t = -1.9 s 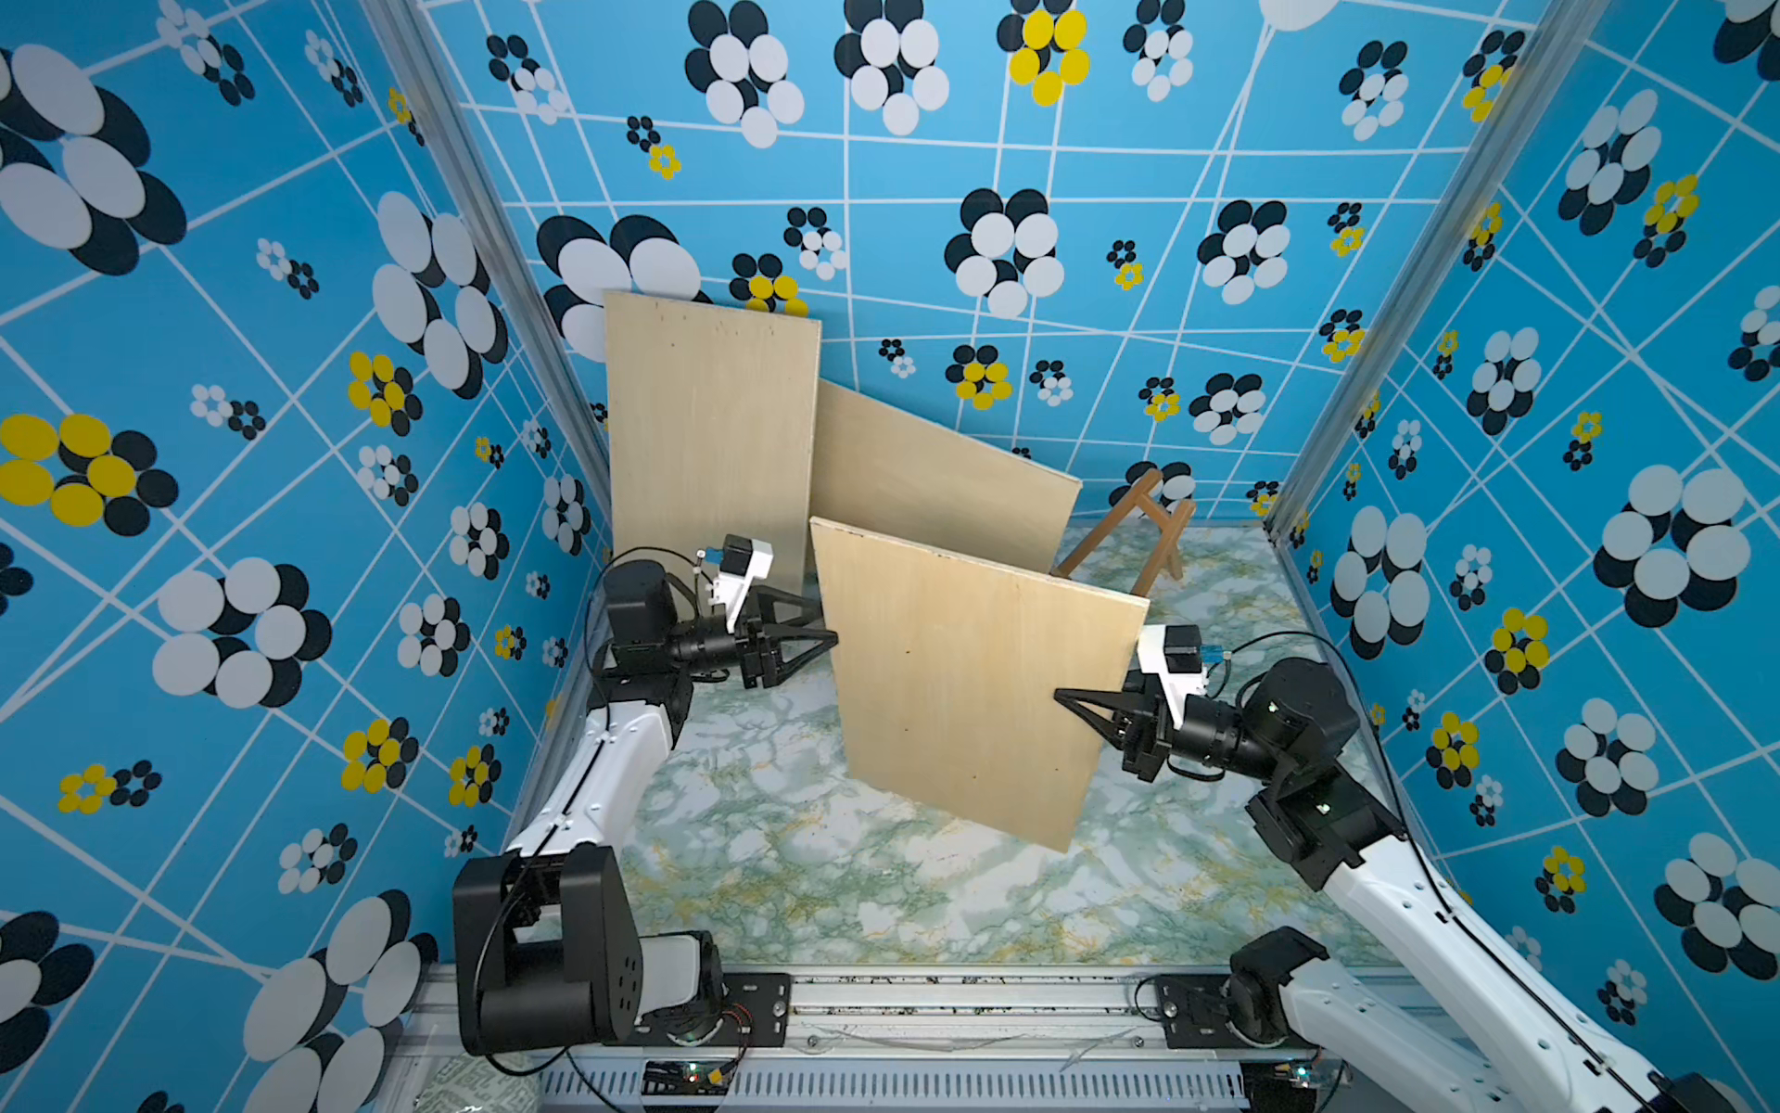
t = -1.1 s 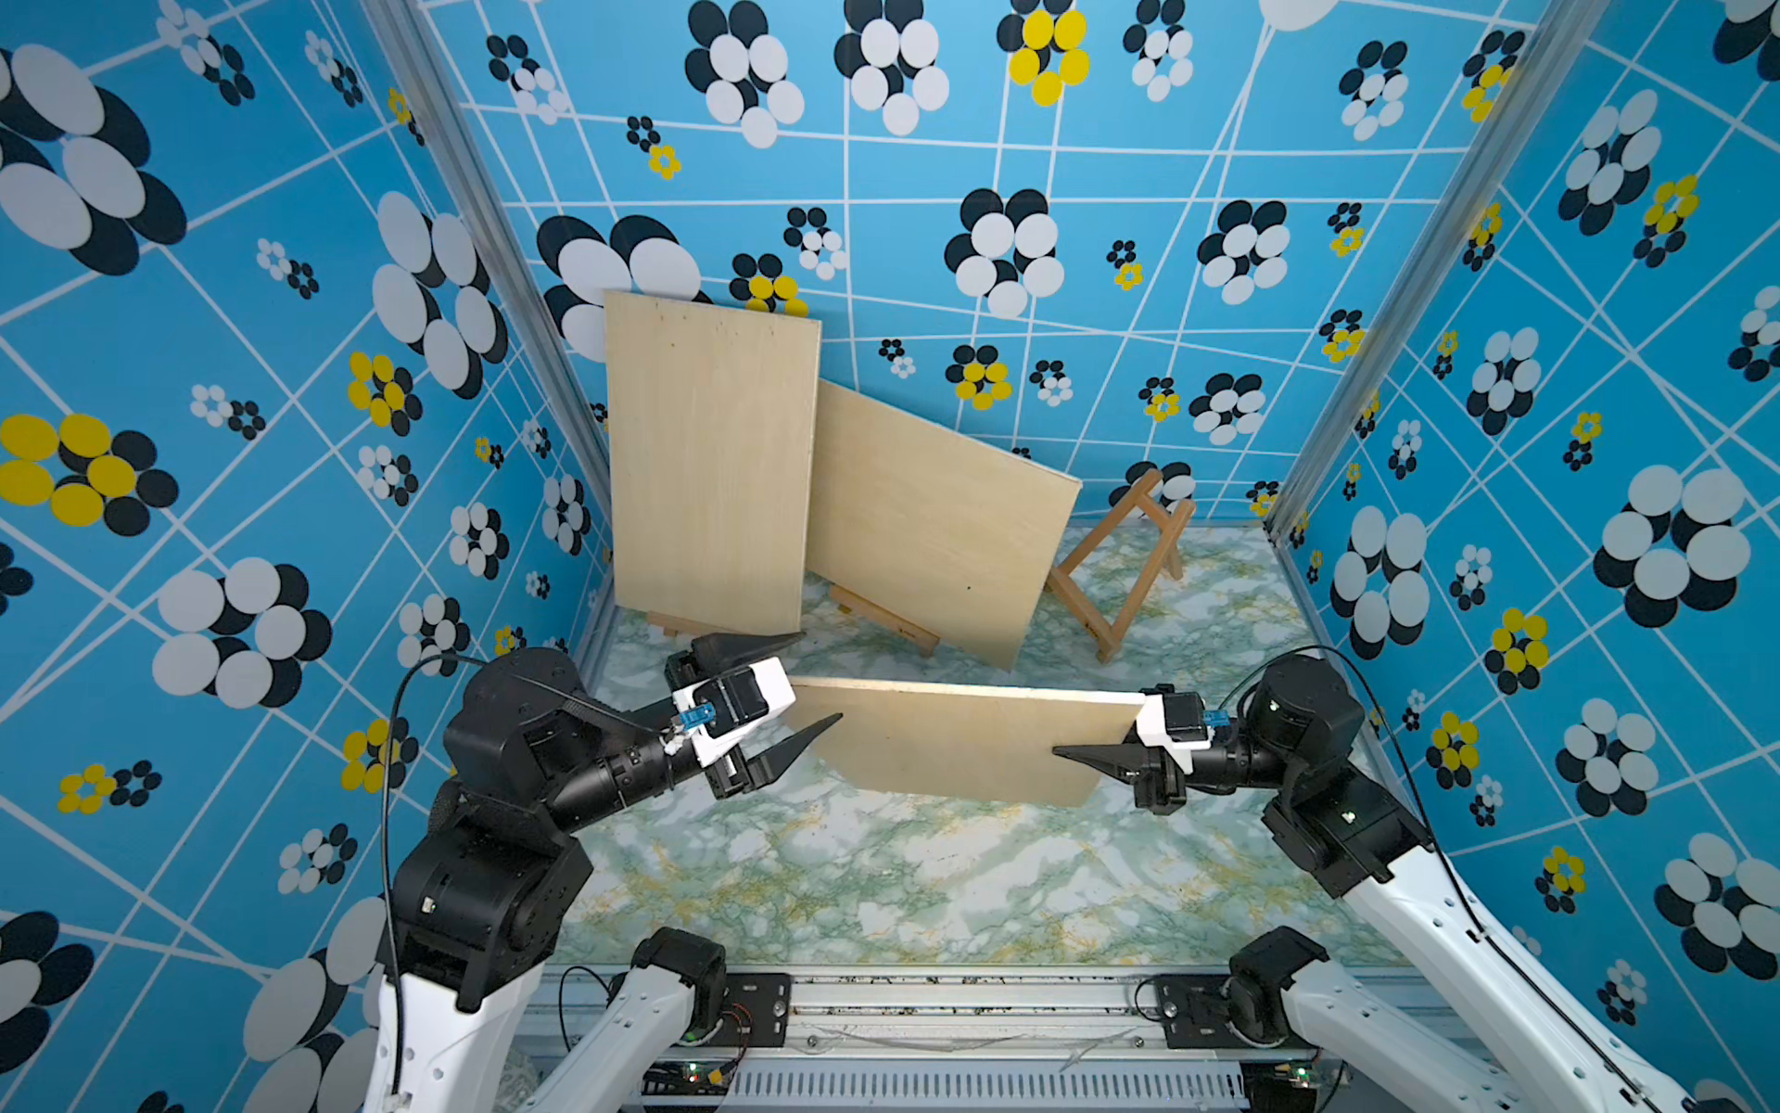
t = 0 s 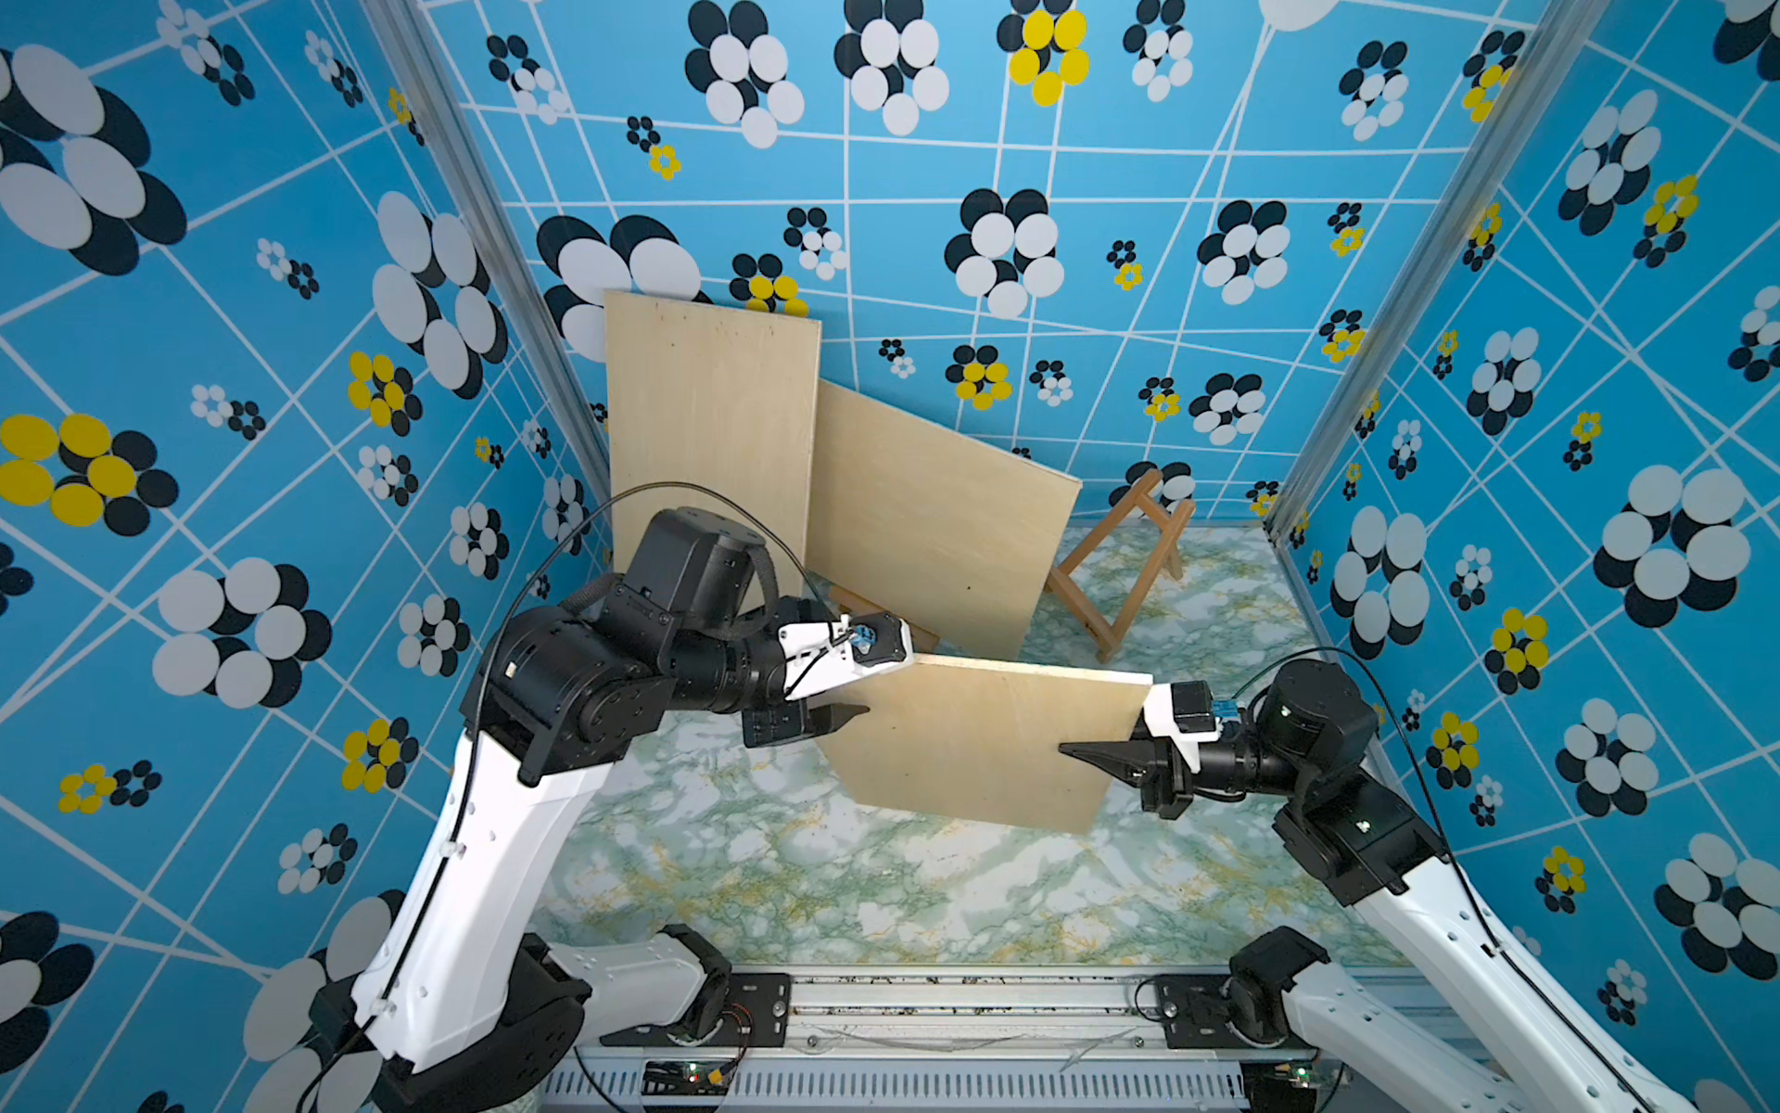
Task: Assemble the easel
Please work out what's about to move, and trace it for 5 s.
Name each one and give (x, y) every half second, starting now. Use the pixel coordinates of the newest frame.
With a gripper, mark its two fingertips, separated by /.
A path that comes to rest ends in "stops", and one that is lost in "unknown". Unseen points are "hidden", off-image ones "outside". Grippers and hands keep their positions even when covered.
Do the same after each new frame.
light plywood board: (973, 737) (973, 746) (979, 751) (971, 737) (955, 727) (946, 720) (940, 717) (947, 712) (972, 699) (1019, 704) (1075, 704)
robot's left gripper: (858, 646)/(865, 709) (873, 632)/(881, 697) (889, 725)/(888, 732) (884, 701)/(884, 712) (877, 688)/(877, 698) (870, 679)/(870, 689) (867, 675)/(867, 686) (872, 645)/(876, 679) (849, 532)/(896, 609) (784, 513)/(855, 582) (769, 542)/(841, 599)
robot's right gripper: (1059, 748)/(1059, 741) (1058, 755)/(1057, 747) (1055, 759)/(1055, 752) (1052, 773)/(1051, 735) (1040, 760)/(1044, 729) (1028, 746)/(1034, 716) (1014, 736)/(1016, 717) (1014, 752)/(1014, 746) (1049, 763)/(1051, 756) (1091, 772)/(1093, 767) (1132, 777)/(1136, 772)

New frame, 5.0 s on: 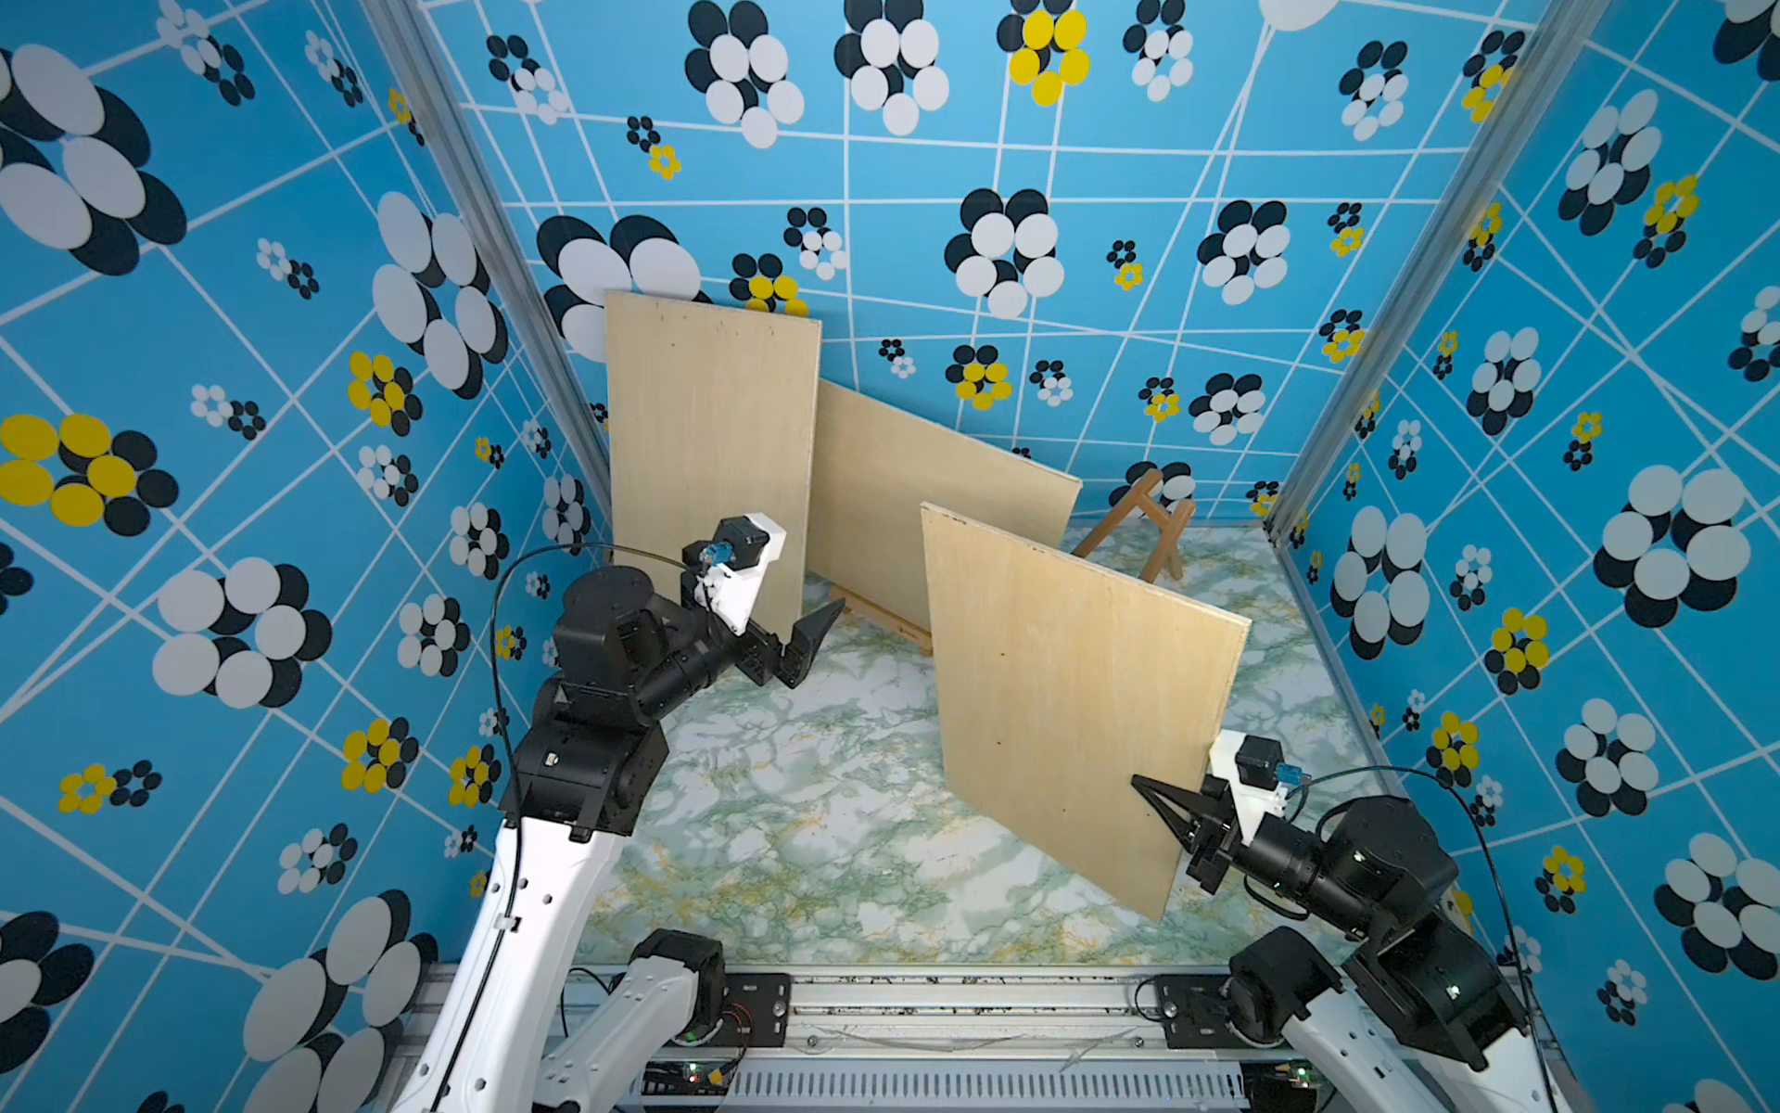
light plywood board: (1079, 704) (1140, 700) (1185, 691) (1198, 676) (1190, 649) (1182, 619) (1179, 589) (1172, 573) (1174, 555) stops
robot's left gripper: (769, 544)/(840, 600) (771, 549)/(841, 604) (774, 562)/(842, 612) (775, 575)/(842, 623) (777, 588)/(842, 634) (778, 601)/(842, 646) (788, 618)/(842, 652) (948, 725)/(990, 731) (1029, 749)/(1069, 735) (1080, 741)/(1110, 724) (1087, 745)/(1090, 743)
robot's right gripper: (1135, 778)/(1138, 773) (1184, 782)/(1189, 778) (1215, 775)/(1221, 772) (1221, 761)/(1227, 758) (1211, 736)/(1217, 735) (1190, 692)/(1196, 691) (1190, 655)/(1195, 655) (1185, 638)/(1189, 638) (1186, 614)/(1190, 614) stops

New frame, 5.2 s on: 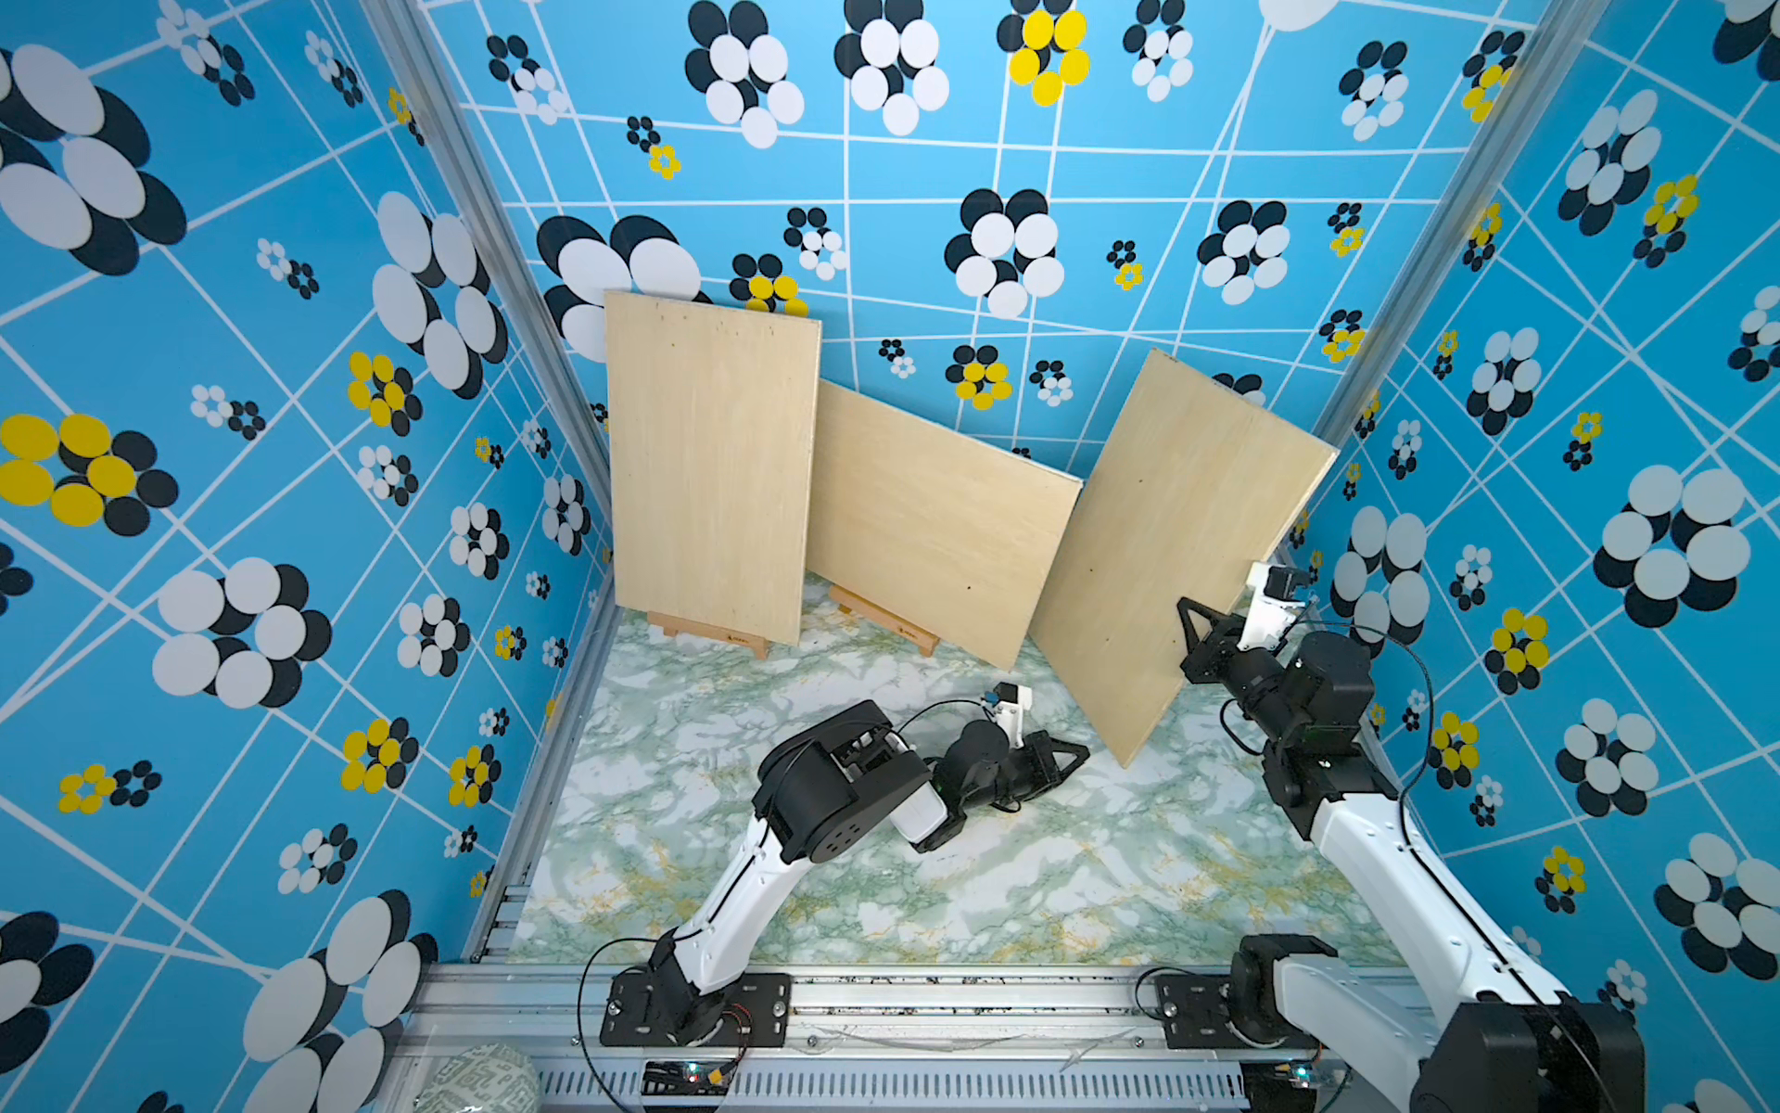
light plywood board: (1174, 548) (1176, 545) (1182, 541) (1183, 536) (1189, 534) (1196, 530) (1204, 527) (1212, 521) (1227, 508) (1235, 497) (1219, 498)
robot's left gripper: (1087, 752)/(1089, 751) (1110, 741)/(1111, 741) (1117, 738)/(1118, 737) (1125, 737)/(1126, 736) (1130, 731)/(1131, 731) (1125, 721)/(1126, 720) (1118, 706)/(1119, 705) (1126, 698)/(1126, 697) (1135, 685)/(1136, 685) stops
robot's right gripper: (1182, 601)/(1187, 602) (1184, 599)/(1188, 599) (1189, 596)/(1193, 596) (1189, 592)/(1193, 593) (1195, 593)/(1199, 593) (1197, 596)/(1201, 596) (1201, 599)/(1205, 599) (1211, 595)/(1215, 595) (1220, 590)/(1225, 590) (1230, 575)/(1234, 575) (1219, 563)/(1224, 563)

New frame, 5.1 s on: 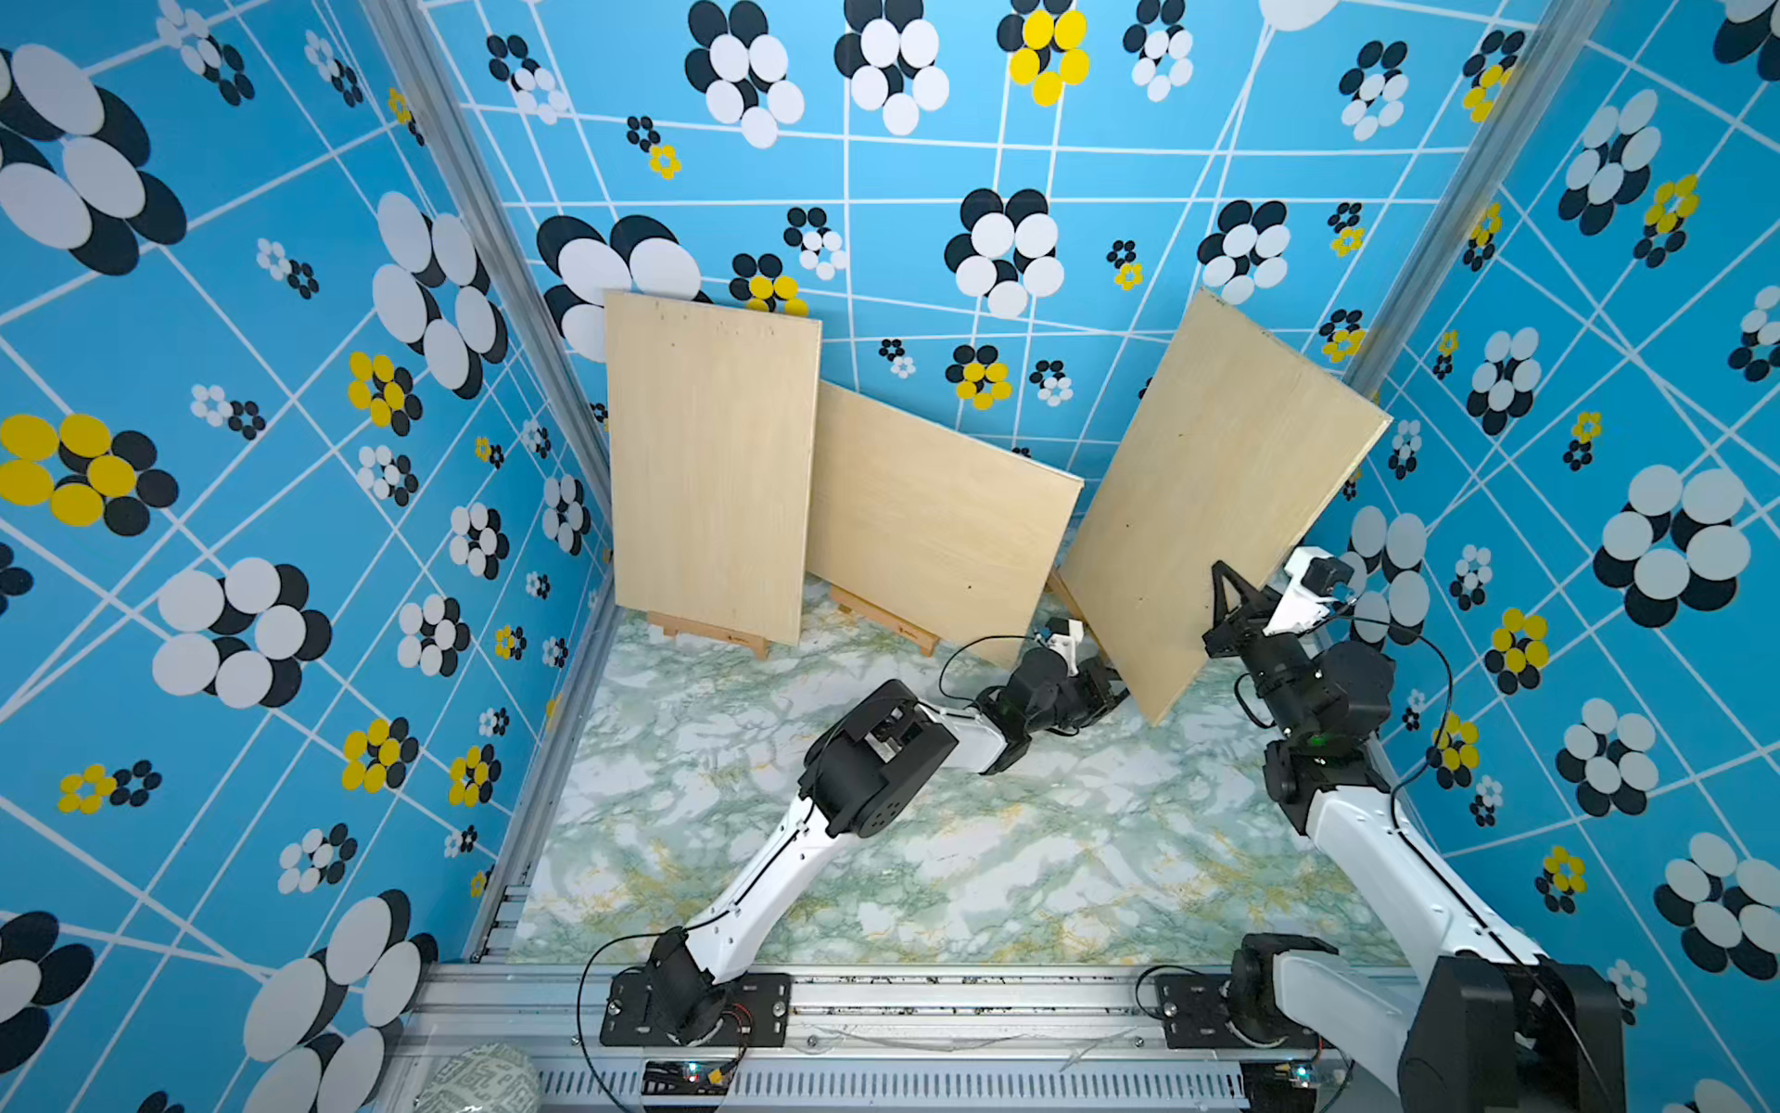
light plywood board: (1215, 498) (1210, 493) (1207, 493) (1206, 493) (1201, 495) (1199, 495) (1196, 490) (1193, 481) (1186, 476) (1177, 471) (1172, 466)
robot's left gripper: (1141, 675)/(1141, 675) (1142, 674)/(1143, 673) (1136, 681)/(1137, 680) (1129, 691)/(1130, 690) (1119, 704)/(1126, 698) (1106, 711)/(1117, 703) (1100, 709)/(1117, 702) (1060, 712)/(1082, 708) (1016, 692)/(1043, 690) (969, 673)/(1002, 674) (951, 680)/(985, 679)
robot's right gripper: (1217, 564)/(1222, 563) (1213, 555)/(1218, 555) (1214, 552)/(1218, 552) (1213, 553)/(1217, 553) (1207, 563)/(1211, 563) (1203, 566)/(1207, 565) (1200, 562)/(1204, 562) (1198, 556)/(1202, 555) (1190, 547)/(1194, 545) (1180, 539)/(1184, 538) (1173, 530)/(1177, 529)

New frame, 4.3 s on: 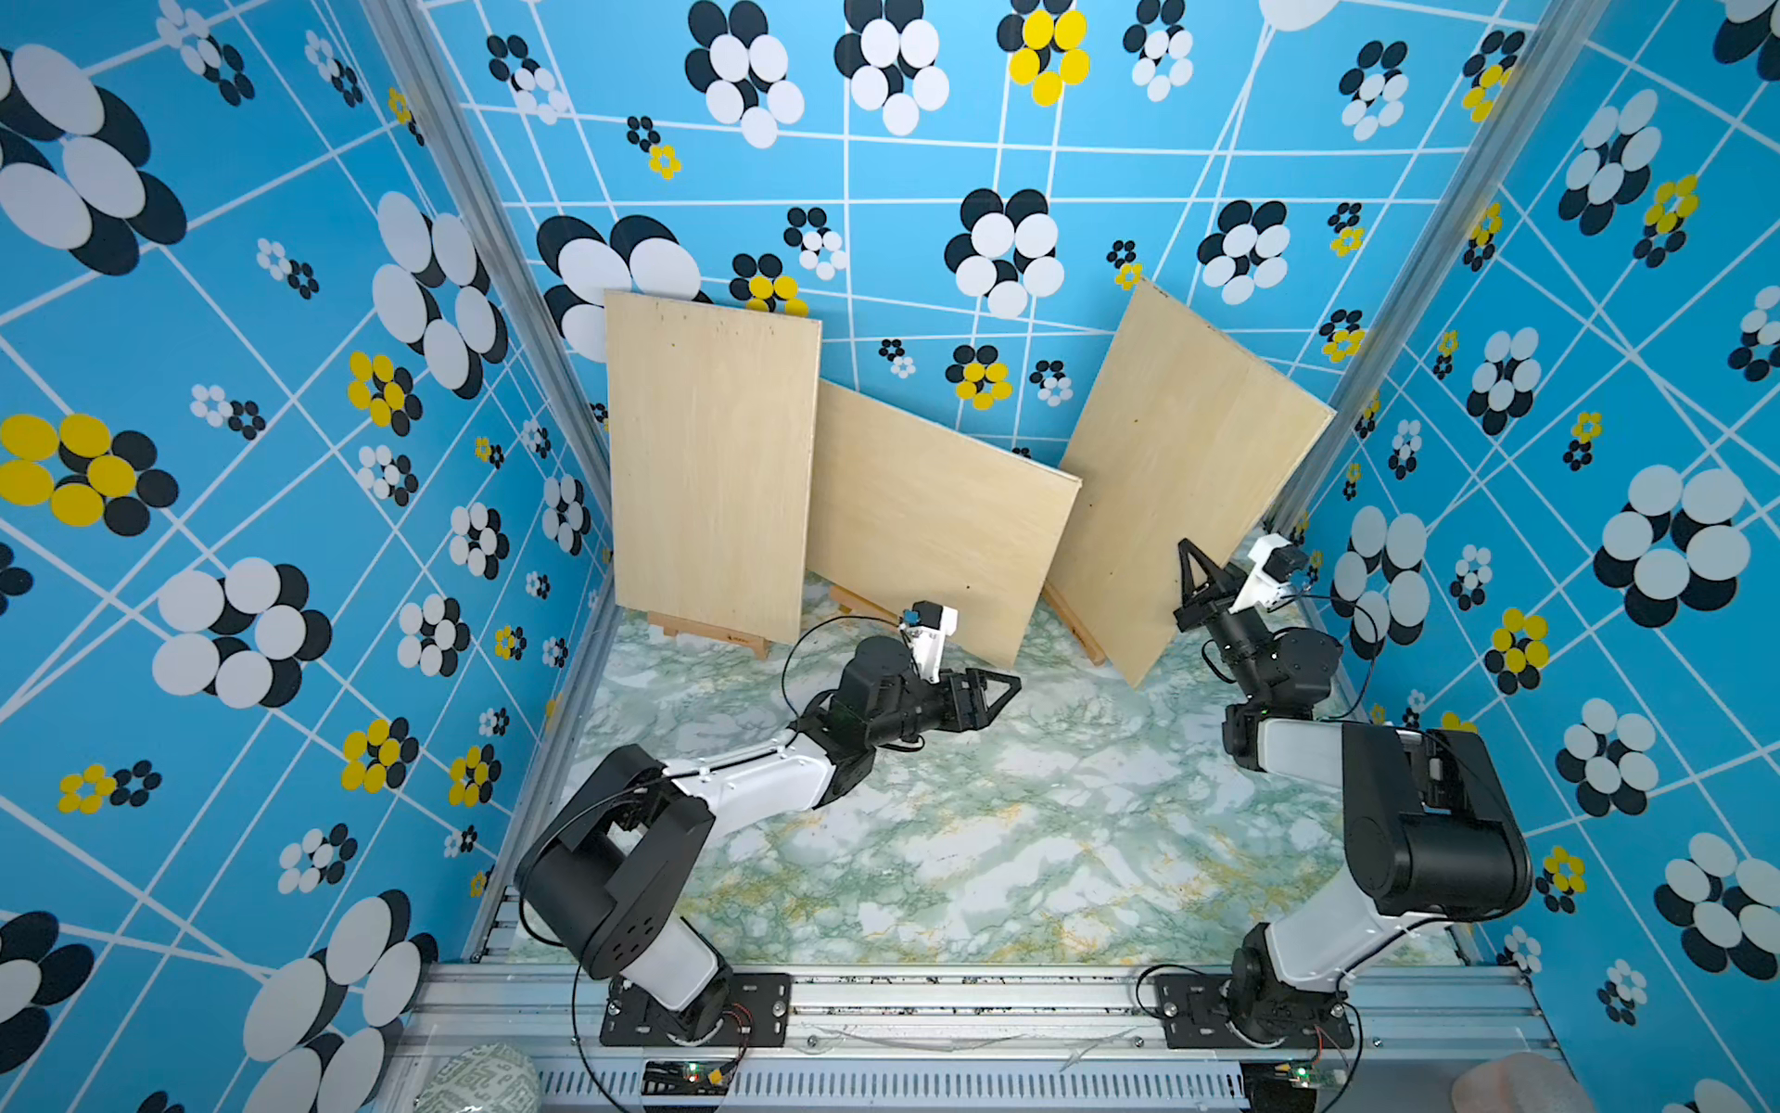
robot's left gripper: (986, 682)/(1018, 683) (956, 682)/(990, 681) (948, 678)/(982, 677) (943, 683)/(977, 680) (940, 680)/(974, 677) (940, 680)/(974, 677) (939, 680)/(973, 677) (938, 679)/(972, 676) (928, 681)/(964, 679) (895, 678)/(933, 681) (822, 691)/(875, 696)
robot's right gripper: (1183, 542)/(1187, 541) (1174, 531)/(1178, 530) (1171, 529)/(1175, 528) (1170, 529)/(1174, 528) (1172, 529)/(1176, 528) (1149, 565)/(1163, 564) (1145, 570)/(1166, 567) (1150, 576)/(1180, 573) (1185, 593)/(1220, 590) (1212, 637)/(1261, 632) (1218, 658)/(1269, 660)

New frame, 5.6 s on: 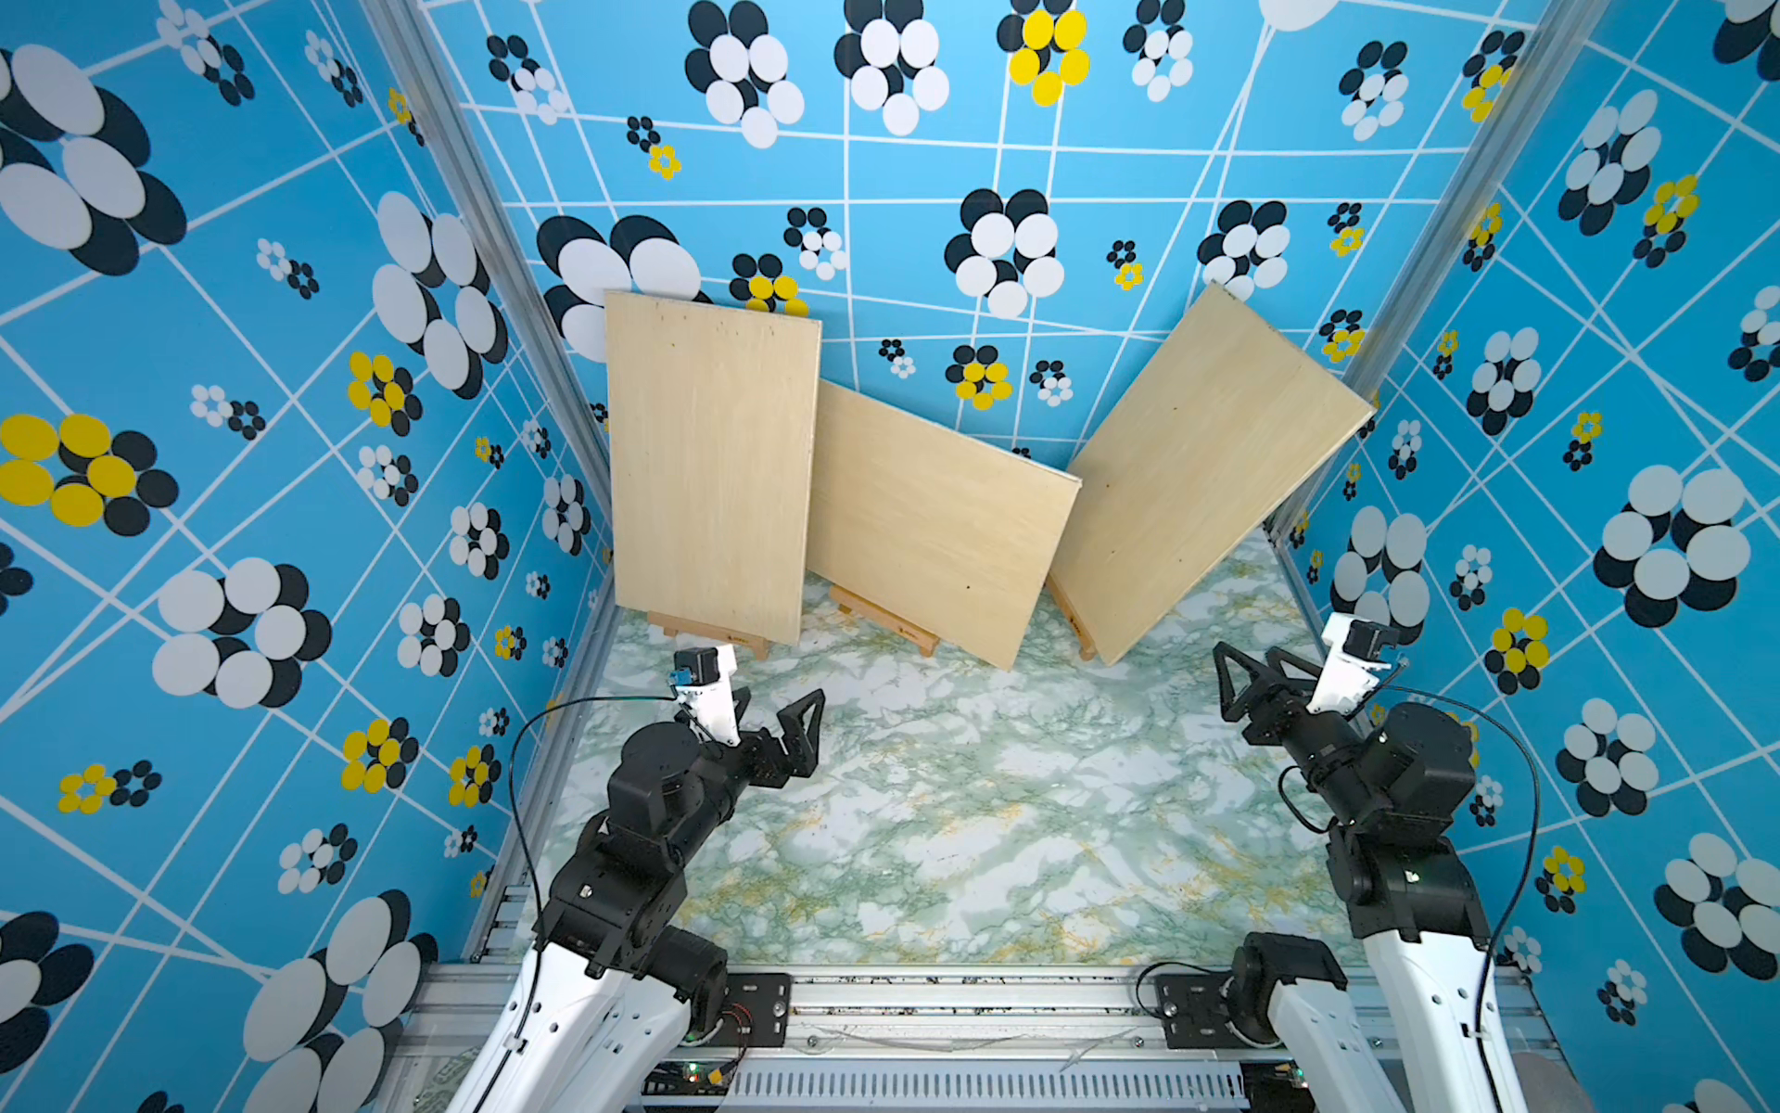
robot's left gripper: (750, 691)/(820, 694) (686, 698)/(769, 689) (663, 692)/(747, 679) (636, 703)/(717, 682) (619, 692)/(692, 662) (637, 688)/(704, 661) (643, 685)/(709, 661) (656, 676)/(721, 657) (688, 669)/(754, 658) (703, 682)/(769, 677) (702, 674)/(769, 670)
robot's right gripper: (1219, 646)/(1269, 651) (1227, 633)/(1280, 648) (1251, 610)/(1315, 639) (1257, 604)/(1322, 637) (1246, 620)/(1310, 651) (1207, 659)/(1268, 682) (1204, 655)/(1264, 675) (1204, 663)/(1264, 683) (1203, 661)/(1264, 681) (1202, 668)/(1263, 687) (1197, 678)/(1261, 692)

